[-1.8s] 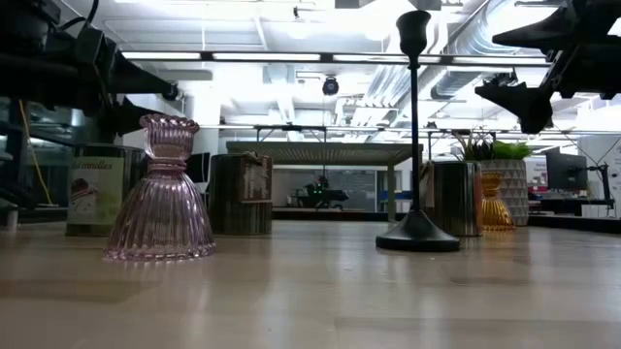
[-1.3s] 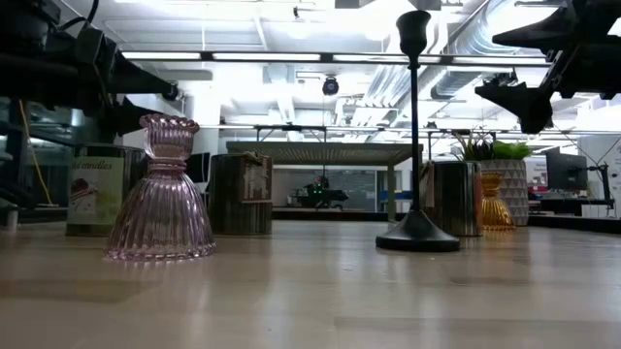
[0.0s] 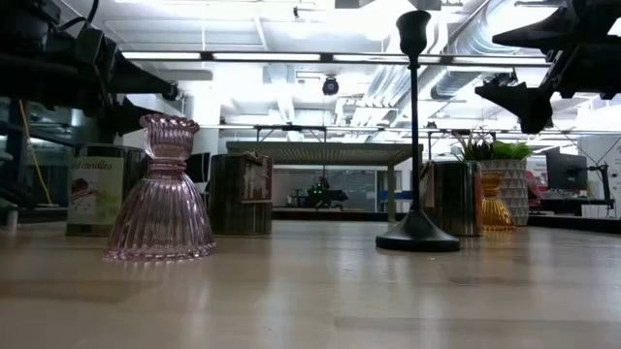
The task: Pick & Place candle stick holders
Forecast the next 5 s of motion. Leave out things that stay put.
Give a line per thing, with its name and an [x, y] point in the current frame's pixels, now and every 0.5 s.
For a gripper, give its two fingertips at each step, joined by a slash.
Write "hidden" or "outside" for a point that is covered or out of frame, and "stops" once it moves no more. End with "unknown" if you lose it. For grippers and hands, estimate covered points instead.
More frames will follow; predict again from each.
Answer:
robot's right gripper: [490, 45]/[475, 91] [490, 45]/[475, 91] [490, 45]/[475, 91] [491, 43]/[475, 89] [493, 1]/[476, 56] [460, 18]/[466, 62] [475, 96]/[511, 121] [493, 134]/[533, 145] [492, 177]/[530, 188] [489, 189]/[519, 191] [478, 187]/[511, 190]

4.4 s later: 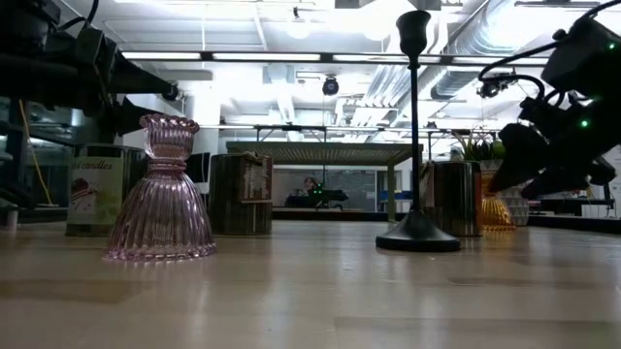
amber glass candlestick holder: [492, 202] [492, 202] [492, 202] [490, 202] [489, 202] [487, 202] [476, 187] [463, 157] [447, 116] [415, 111] [392, 120]
robot's right gripper: [490, 189]/[521, 193] [481, 187]/[513, 189] [467, 189]/[501, 192] [470, 195]/[493, 196] [474, 195]/[489, 196] [474, 193]/[485, 194] [462, 182]/[472, 183] [448, 145]/[457, 147] [436, 101]/[445, 102] [402, 99]/[411, 101] [381, 111]/[391, 112]

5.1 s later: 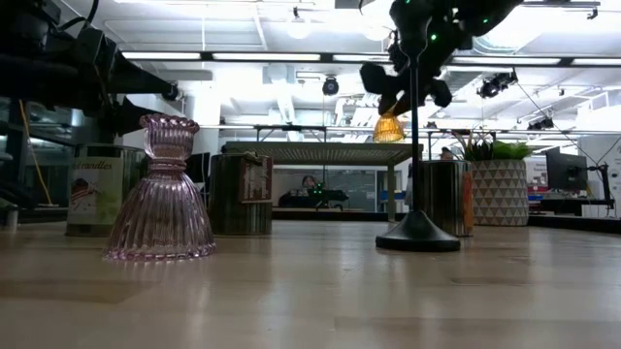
amber glass candlestick holder: [388, 123] [378, 133] stops
robot's right gripper: [379, 114]/[388, 116] [370, 130]/[379, 131] [371, 130]/[380, 131] [371, 129]/[380, 130] [371, 130]/[380, 131] [370, 133]/[379, 134] [370, 135]/[379, 135] [368, 136]/[382, 136] [360, 134]/[386, 135] [371, 121]/[400, 128] [420, 124]/[453, 138]

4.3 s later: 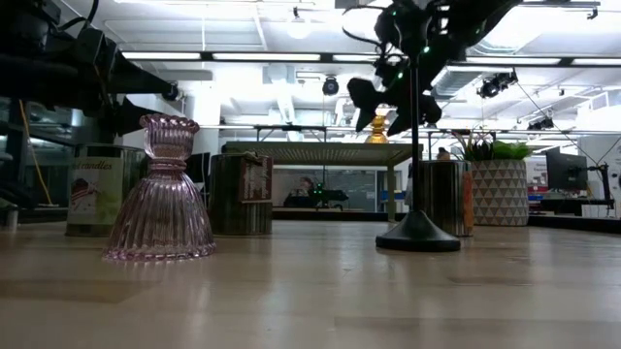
silver candle tin with tag: [442, 199] [442, 199] [442, 199] [443, 199] [445, 199] [446, 199] [454, 199] [463, 199] stops
robot's right gripper: [359, 130]/[387, 135] [399, 117]/[430, 130] [431, 136]/[464, 149] [450, 160]/[483, 167] [457, 173]/[491, 177] [468, 176]/[502, 177] [477, 177]/[505, 177] [485, 177]/[500, 177] [489, 177]/[497, 177] [491, 177]/[493, 177] [491, 174]/[491, 174]

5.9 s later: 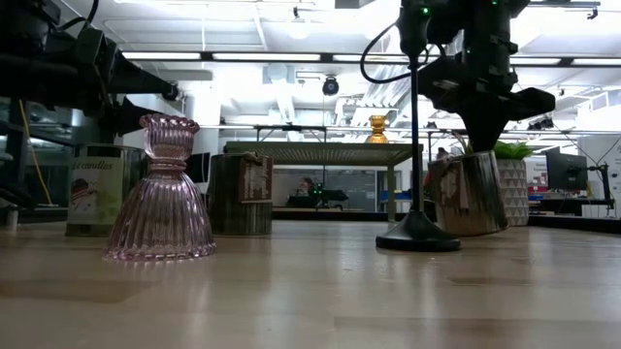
silver candle tin with tag: [468, 194] [467, 195] [468, 197] [466, 197] [464, 198] [462, 198] [459, 198] [457, 198] [454, 198] [450, 198] [447, 197]
robot's right gripper: [482, 158]/[482, 158] [484, 161]/[484, 161] [485, 164]/[485, 164] [479, 156]/[479, 156] [490, 142]/[501, 146] [509, 179]/[526, 193] [492, 216]/[495, 217] [473, 213]/[477, 211] [445, 197]/[455, 198] [427, 199]/[437, 203] [422, 200]/[430, 203]

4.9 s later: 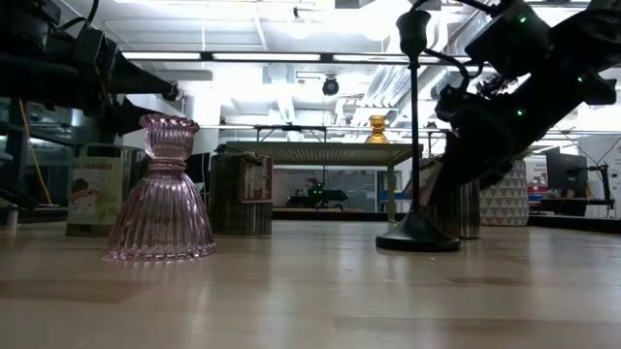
silver candle tin with tag: [447, 198] [446, 196] [438, 139] [397, 76] [353, 81] [309, 87] [282, 96] [280, 111] [278, 126] [278, 134] [278, 138]
robot's right gripper: [422, 199]/[431, 204] [421, 193]/[428, 197] [411, 131]/[426, 147] [371, 62]/[393, 87] [317, 59]/[344, 78] [274, 72]/[301, 83] [261, 100]/[288, 107] [263, 115]/[291, 122] [262, 123]/[290, 130] [261, 132]/[289, 138] [261, 133]/[291, 140]

